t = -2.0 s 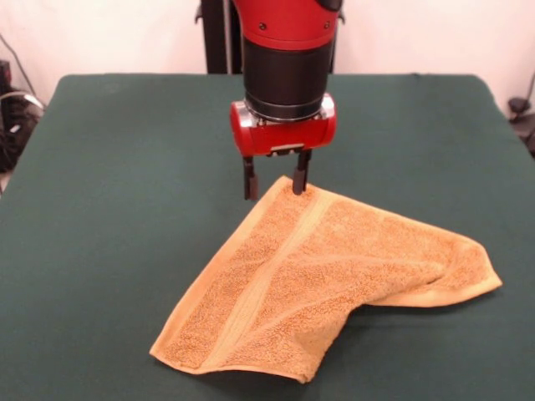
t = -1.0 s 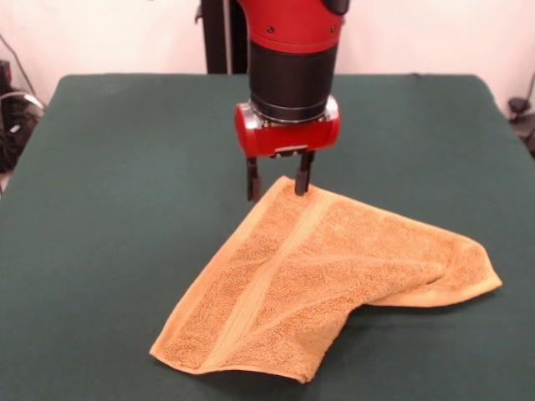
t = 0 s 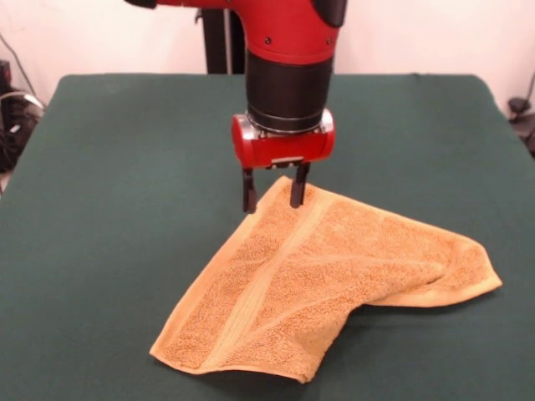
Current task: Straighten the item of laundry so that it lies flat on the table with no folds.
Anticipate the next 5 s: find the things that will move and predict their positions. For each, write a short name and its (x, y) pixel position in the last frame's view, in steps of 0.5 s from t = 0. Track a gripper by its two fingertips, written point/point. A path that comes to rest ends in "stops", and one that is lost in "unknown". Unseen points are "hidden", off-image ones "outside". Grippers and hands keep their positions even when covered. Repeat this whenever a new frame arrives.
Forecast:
gripper: (293, 204)/(259, 208) (301, 212)/(269, 216) (292, 212)/(261, 216) (289, 213)/(258, 216) (295, 214)/(264, 217) (295, 222)/(265, 225) (296, 226)/(265, 229) (296, 227)/(265, 230) (296, 228)/(265, 230) (280, 233)/(280, 233) (280, 233)/(280, 233)

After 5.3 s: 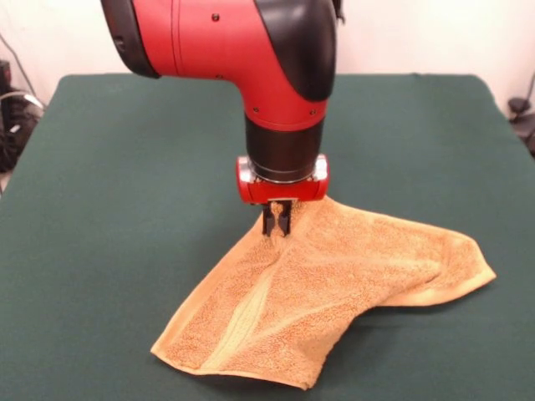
orange towel: (308, 281) (308, 281) (308, 280) (308, 278) (308, 277) (309, 275) (309, 269) (309, 259) (309, 252) (309, 249) (307, 244)
gripper: (280, 233)/(280, 233) (280, 233)/(280, 233) (280, 230)/(280, 230) (280, 228)/(280, 228) (280, 228)/(280, 228) (282, 225)/(282, 225) (284, 216)/(284, 216) (286, 201)/(286, 201) (289, 193)/(289, 193) (288, 186)/(288, 186) (284, 179)/(284, 179)

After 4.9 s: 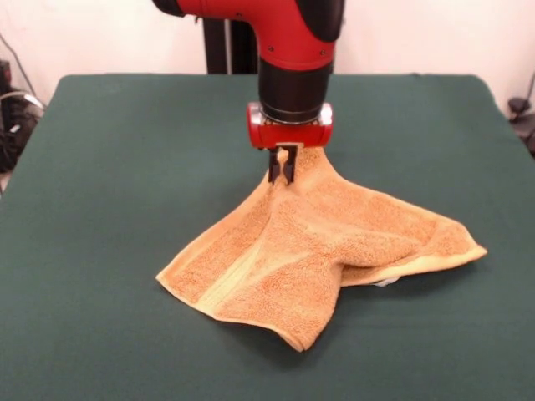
orange towel: (308, 246) (305, 236) (301, 228) (301, 228) (299, 225) (290, 211) (283, 206) (278, 204) (273, 202) stops
gripper: (285, 183)/(285, 183) (281, 171)/(281, 171) (277, 163)/(277, 163) (274, 163)/(274, 163) (273, 162)/(273, 162) (267, 149)/(267, 149) (253, 137)/(253, 137) (241, 134)/(241, 134) (230, 132)/(230, 132) stops

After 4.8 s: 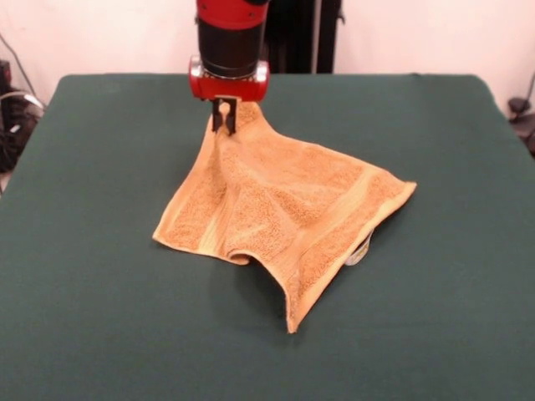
gripper: (227, 130)/(227, 130) (234, 129)/(208, 126) (227, 126)/(199, 123) (223, 126)/(196, 122) (219, 129)/(191, 125) (213, 145)/(184, 141) (207, 167)/(178, 163) (195, 182)/(164, 176) (181, 196)/(149, 190) (191, 214)/(159, 208) (201, 225)/(170, 220)

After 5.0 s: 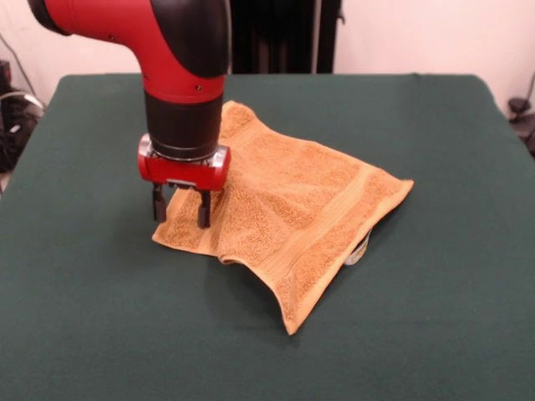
gripper: (201, 225)/(170, 220) (200, 226)/(170, 220) (200, 227)/(169, 221) (199, 229)/(169, 223) (181, 230)/(181, 230) (181, 230)/(181, 230) (181, 230)/(181, 230) (179, 230)/(179, 230) (176, 229)/(176, 229) (175, 229)/(175, 229) (158, 227)/(158, 227)

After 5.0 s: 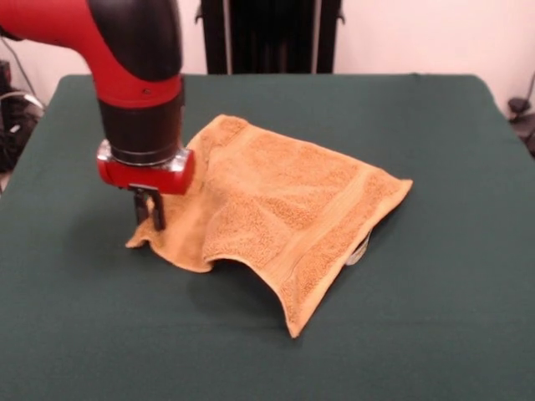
orange towel: (262, 209) (237, 217) (217, 219) (213, 222) stops
gripper: (164, 227)/(164, 227) (104, 213)/(104, 213) (76, 206)/(76, 206) (90, 211)/(60, 203) (88, 211)/(57, 203) (84, 213)/(52, 205) (88, 216)/(55, 208) (97, 220)/(63, 212) (84, 215)/(49, 206) (75, 213)/(39, 204) (74, 213)/(38, 204)

